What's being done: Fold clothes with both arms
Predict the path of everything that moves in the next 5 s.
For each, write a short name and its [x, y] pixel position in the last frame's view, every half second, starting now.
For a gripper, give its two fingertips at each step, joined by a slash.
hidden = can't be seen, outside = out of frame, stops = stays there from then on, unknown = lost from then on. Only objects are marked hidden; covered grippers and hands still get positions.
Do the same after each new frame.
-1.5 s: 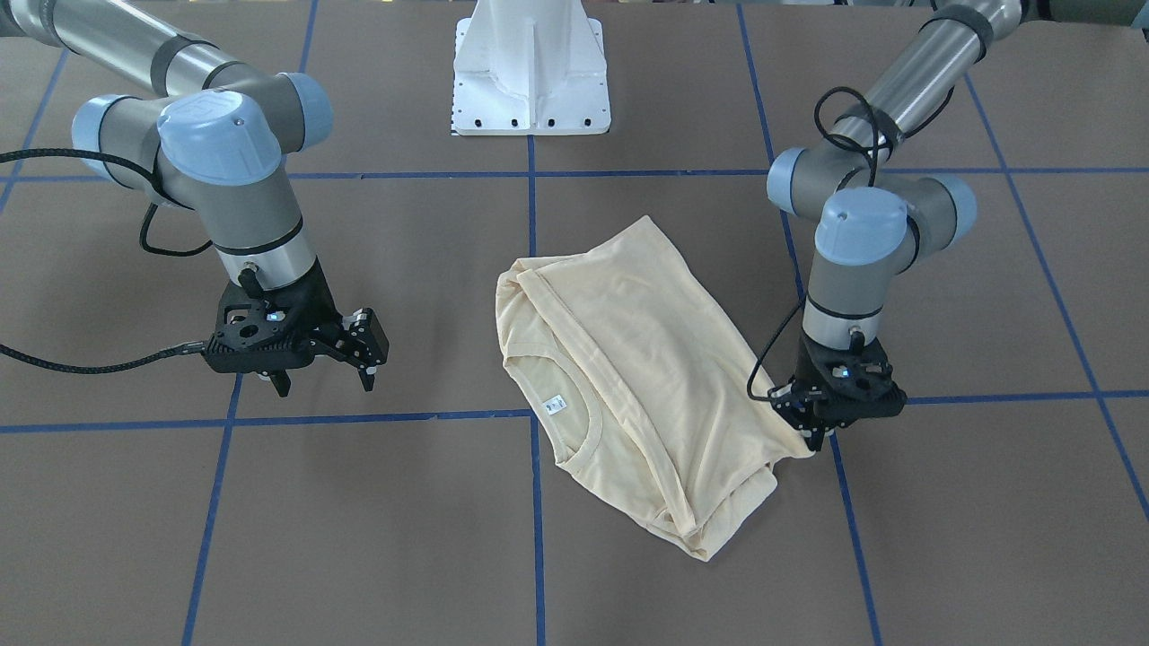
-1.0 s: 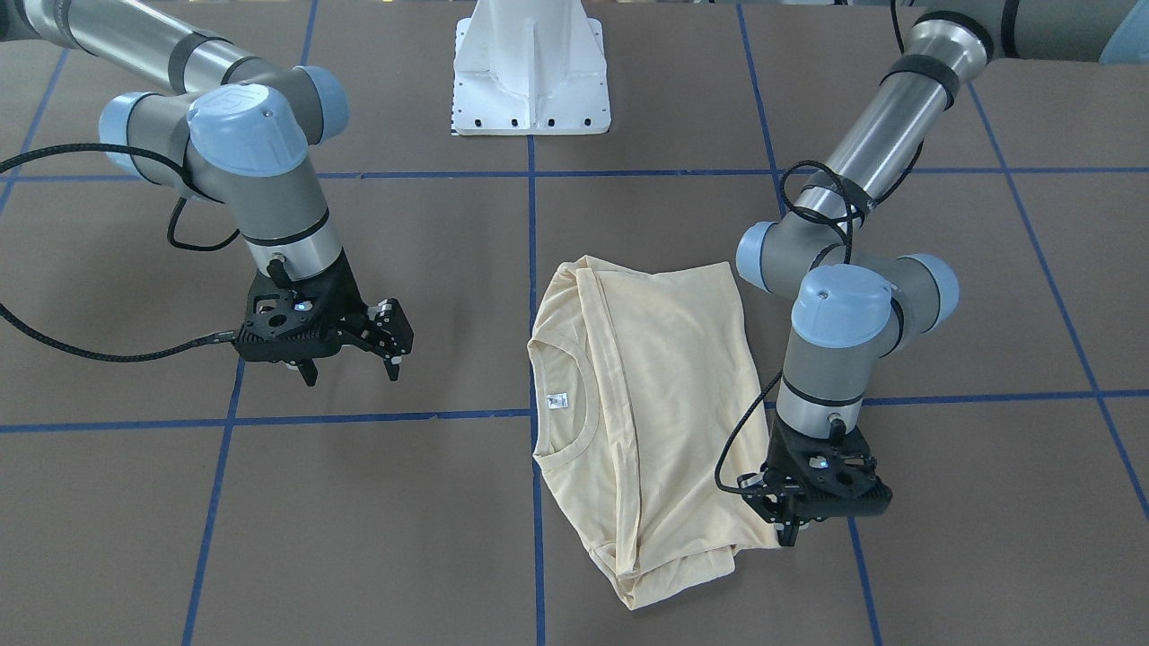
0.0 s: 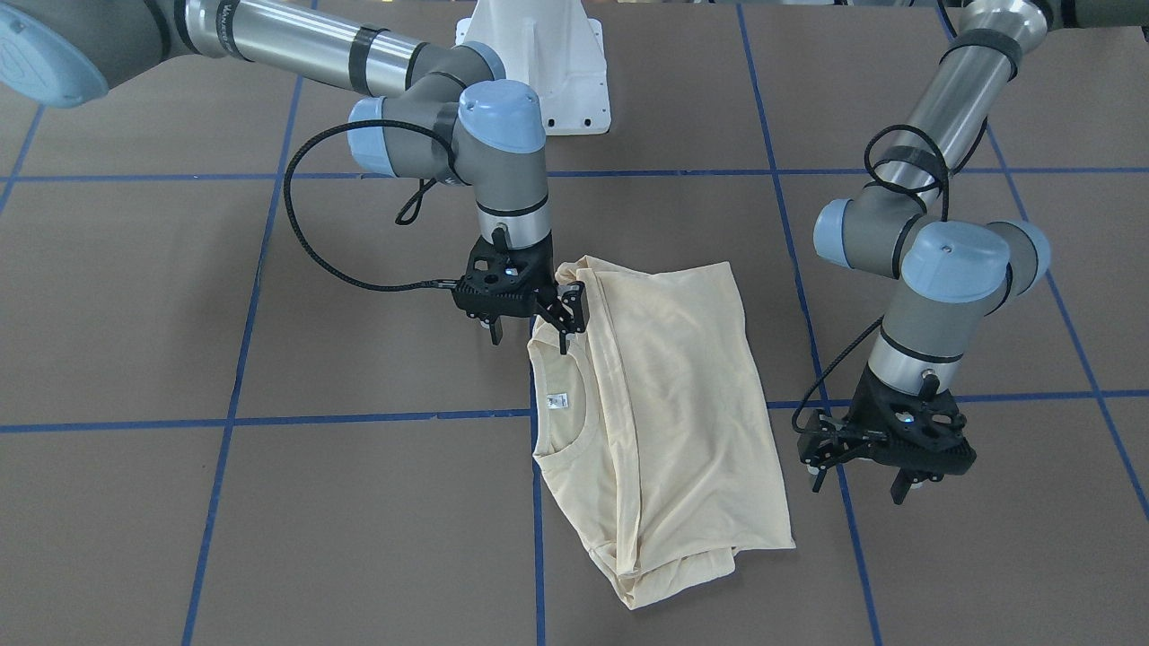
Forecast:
cream t-shirt: [653, 425] [653, 425] [653, 425] [635, 412] [610, 395] [585, 378] [576, 371] stops
robot's right gripper: [562, 351]/[500, 342] [561, 350]/[518, 343] [557, 346]/[527, 341] [535, 342]/[534, 341] [475, 315]/[474, 315] [465, 278]/[465, 278] [486, 283]/[458, 284] [553, 316]/[488, 313] [564, 347]/[501, 340] [560, 359]/[499, 354] [561, 367]/[501, 362]

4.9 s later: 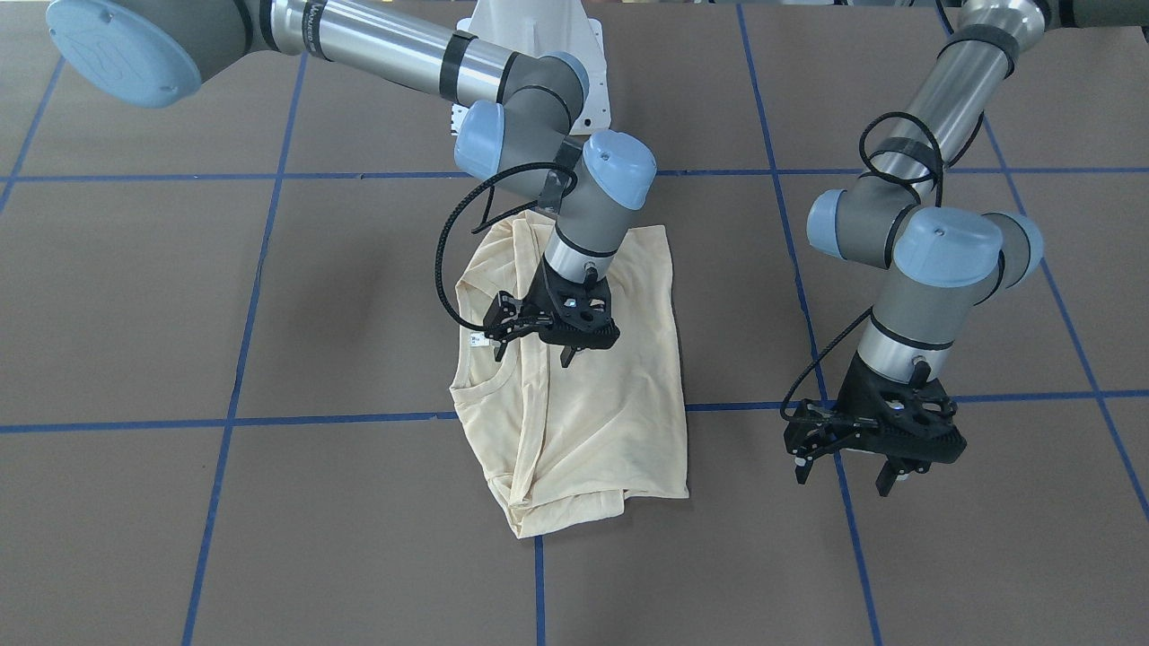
robot's left gripper: [874, 495]/[798, 483] [874, 495]/[798, 483] [873, 496]/[797, 483] [873, 496]/[797, 483] [873, 496]/[797, 483] [874, 495]/[798, 483] [852, 459]/[779, 445] [754, 334]/[694, 317] [701, 258]/[649, 245] [684, 251]/[641, 242] [665, 247]/[643, 243]
robot's right gripper: [562, 366]/[501, 361] [552, 375]/[492, 369] [549, 379]/[489, 373] [541, 384]/[480, 379] [495, 394]/[435, 391] [439, 387]/[375, 388] [478, 334]/[407, 336] [470, 253]/[401, 254] [469, 231]/[404, 235] stops

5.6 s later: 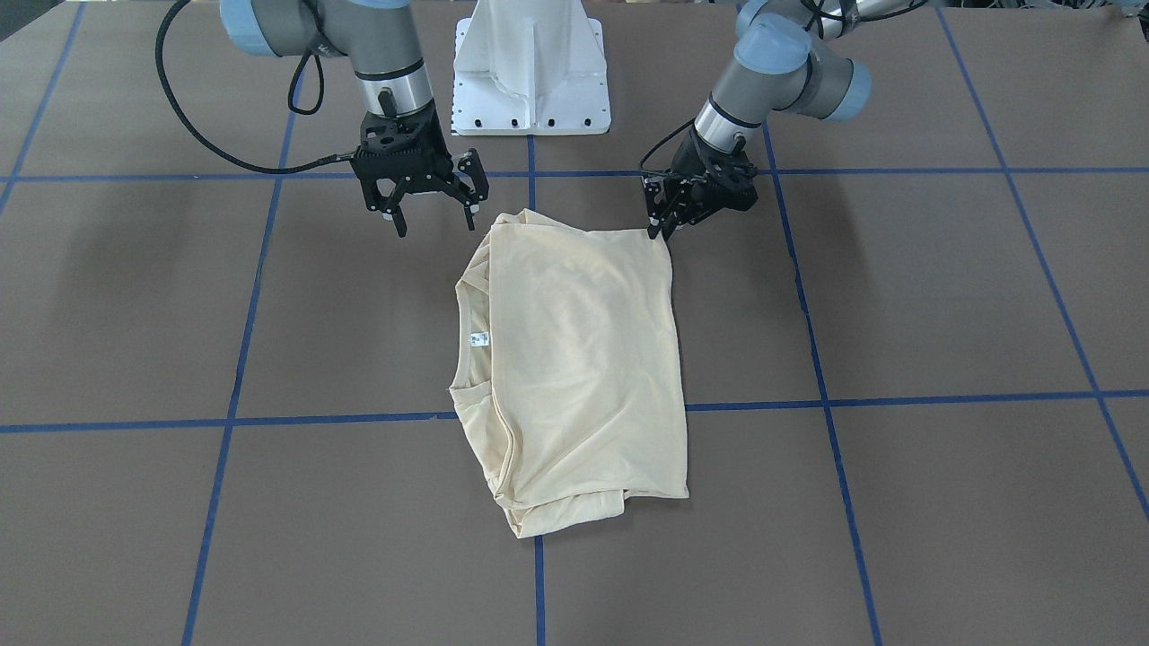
robot's left gripper: [659, 244]/[643, 240] [649, 239]/[648, 239] [647, 238]/[646, 238] [646, 236]/[645, 236] stops
robot's right gripper: [471, 228]/[408, 235] [477, 232]/[414, 236] [500, 243]/[450, 240] [516, 251]/[477, 244] [515, 251]/[477, 244] [512, 255]/[480, 248] [496, 255]/[486, 253] [497, 256]/[470, 251] [498, 257]/[468, 251] [495, 256]/[478, 253] [490, 252]/[490, 252]

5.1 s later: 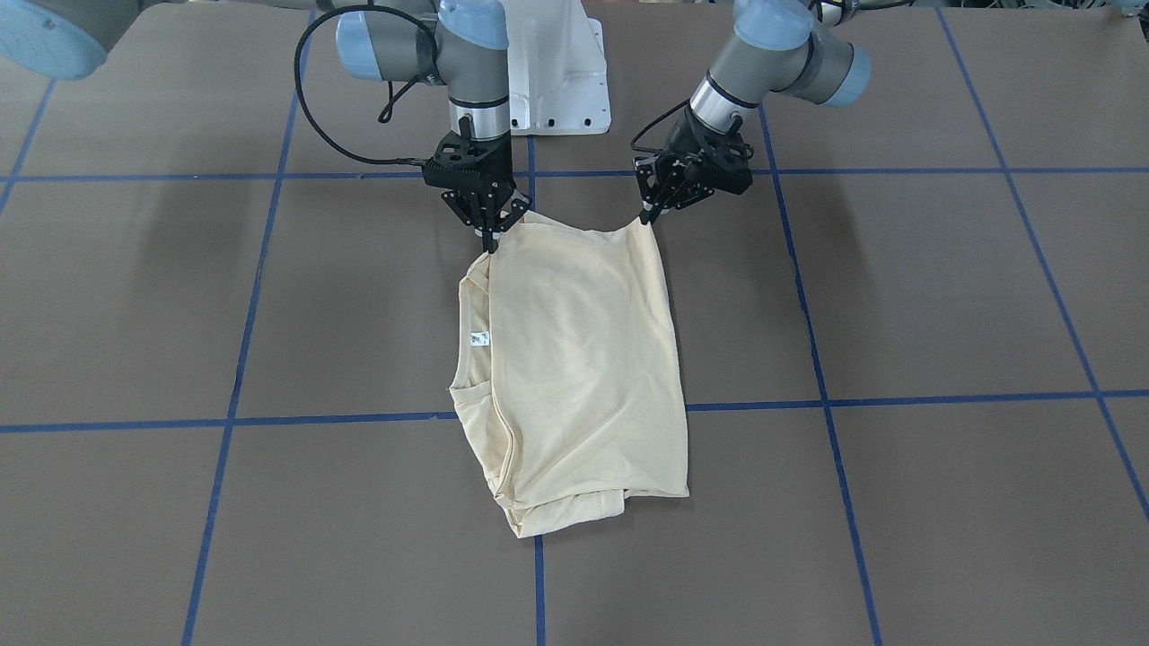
cream t-shirt: [574, 371] [566, 335] [557, 298] [550, 272] [554, 295] [558, 319] [561, 334] stops
robot's left gripper: [639, 227]/[638, 227] [627, 190]/[626, 190] [610, 138]/[609, 138] [610, 129]/[609, 129] [628, 202]/[627, 202] [660, 271]/[658, 271] [668, 327]/[667, 327] [691, 346]/[669, 345] [754, 356]/[684, 345] stops
robot's right gripper: [491, 251]/[491, 251] [487, 228]/[486, 228] [467, 161]/[466, 161] [463, 171]/[462, 171] [464, 246]/[464, 246] [479, 304]/[478, 304] [487, 352]/[487, 352] [501, 370]/[464, 364] [545, 341]/[477, 335] [540, 326]/[510, 325] [509, 347]/[509, 347]

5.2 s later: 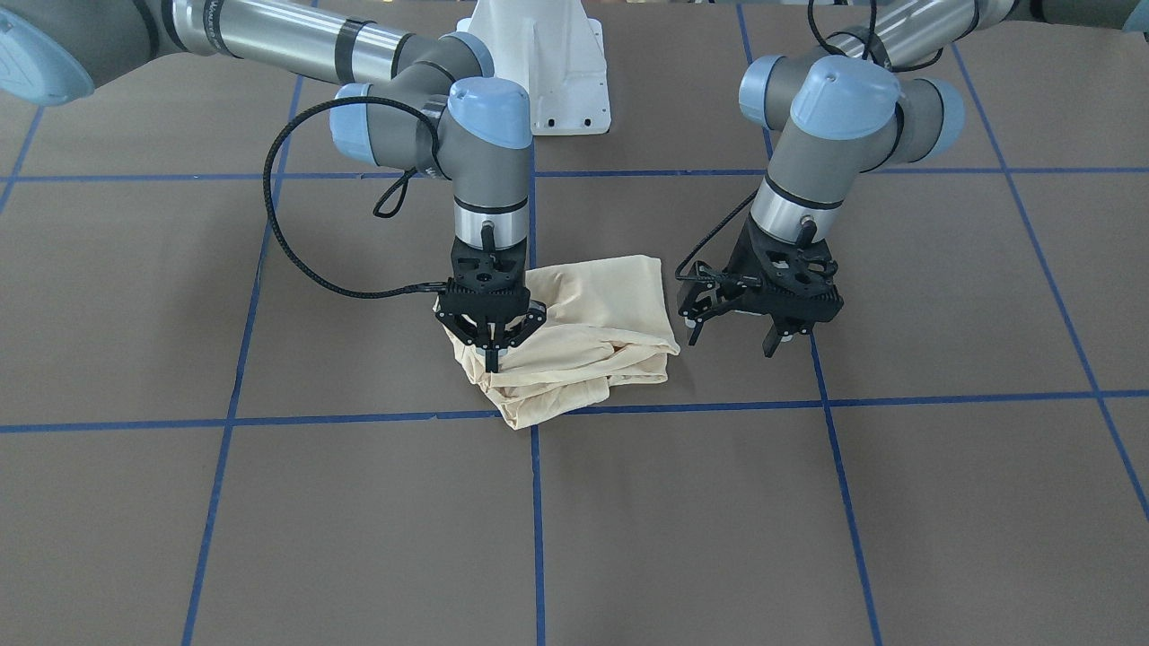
robot's left gripper: [758, 356]/[688, 345] [757, 355]/[687, 344] [756, 353]/[686, 341] [783, 320]/[712, 303] [933, 277]/[850, 258] outside/[1119, 225] outside outside outside stops
robot's right gripper: [494, 368]/[494, 368] [498, 417]/[497, 417] [545, 425]/[489, 424] [510, 413]/[433, 414] [285, 366]/[196, 377] [16, 303]/outside outside outside outside stops

